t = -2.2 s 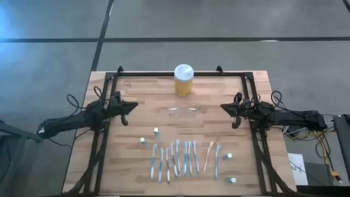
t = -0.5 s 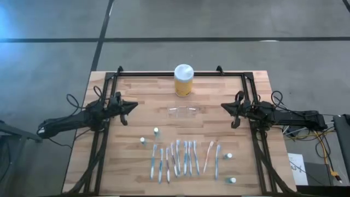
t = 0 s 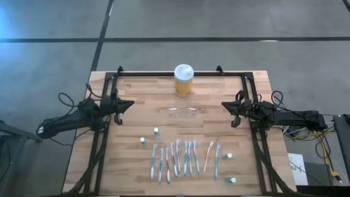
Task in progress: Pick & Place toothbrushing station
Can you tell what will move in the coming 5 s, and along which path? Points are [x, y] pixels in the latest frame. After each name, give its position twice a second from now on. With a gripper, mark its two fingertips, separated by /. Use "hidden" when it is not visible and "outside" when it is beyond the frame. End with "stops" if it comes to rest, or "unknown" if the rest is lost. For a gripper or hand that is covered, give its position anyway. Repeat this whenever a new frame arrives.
robot's left gripper: [135, 102]/[135, 103] [134, 101]/[134, 101] [137, 100]/[137, 100] [150, 113]/[151, 114] [152, 121]/[156, 129] [153, 123]/[159, 132] [152, 125]/[158, 133] [154, 127]/[160, 135] stops

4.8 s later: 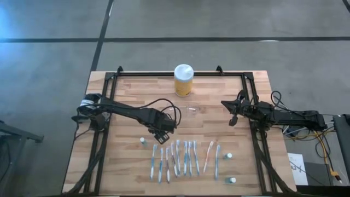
teal toothpaste tube with white cap: hidden hidden hidden [151, 118] [143, 113] [151, 114] [150, 115] [150, 107] [161, 101] [174, 101] hidden
robot's left gripper: [155, 127]/[160, 133] [156, 129]/[159, 132] [156, 127]/[157, 131] [149, 114]/[149, 118] [137, 110]/[137, 113] [144, 112]/[144, 116] [143, 114]/[143, 117] [141, 102]/[141, 106] [157, 98]/[157, 102] [172, 97]/[171, 101] [180, 101]/[177, 104]

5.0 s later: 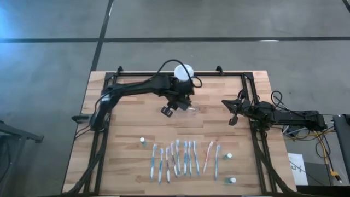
robot's left gripper: [180, 101]/[177, 104] [181, 102]/[179, 105] [181, 102]/[179, 105] [181, 102]/[179, 105] [179, 103]/[178, 105] [181, 101]/[178, 107] [179, 98]/[176, 105] [171, 100]/[171, 102] [159, 100]/[159, 101] [159, 101]/[159, 101] [160, 103]/[160, 103]
robot's right gripper: [222, 101]/[222, 101] [222, 101]/[222, 101] [222, 101]/[222, 101] [222, 101]/[222, 101] [222, 101]/[222, 101] [222, 101]/[222, 101] [222, 101]/[222, 101] [221, 102]/[221, 102] [215, 109]/[215, 109] [201, 113]/[201, 113] [193, 119]/[193, 119]

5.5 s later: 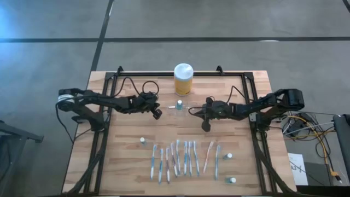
robot's left gripper: [161, 104]/[161, 104] [161, 105]/[161, 105] [159, 105]/[159, 105] [144, 103]/[144, 103] [138, 121]/[138, 121] [132, 131]/[132, 131] [132, 136]/[132, 137] [145, 142]/[145, 143] [147, 136]/[147, 137] [146, 137]/[148, 138] [140, 139]/[149, 142]
robot's right gripper: [194, 114]/[194, 114] [194, 112]/[194, 112] [193, 113]/[193, 113] [205, 116]/[205, 116] [210, 116]/[210, 116] stops

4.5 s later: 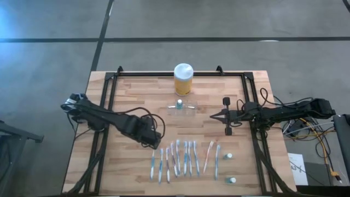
robot's left gripper: [146, 137]/[148, 138] [140, 139]/[149, 142] [139, 142]/[148, 144] [140, 140]/[149, 142] [141, 141]/[149, 143] [143, 142]/[147, 143] [142, 142]/[145, 142] [142, 140]/[144, 142] [142, 132]/[143, 138] stops

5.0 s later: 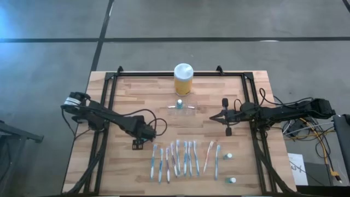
teal toothpaste tube with white cap: [144, 138] hidden hidden [159, 130] [160, 129] [162, 130] [163, 130] stops
robot's left gripper: [142, 131]/[142, 141] [145, 134]/[145, 136] [148, 134]/[148, 136] [162, 130]/[162, 132] [162, 125]/[162, 127] [165, 131]/[165, 133] [165, 130]/[165, 132] stops
robot's right gripper: [209, 118]/[209, 118] [209, 118]/[209, 118] [209, 118]/[209, 118] [209, 117]/[209, 117] [202, 116]/[202, 113] [185, 125]/[183, 117] [170, 132]/[168, 124] stops

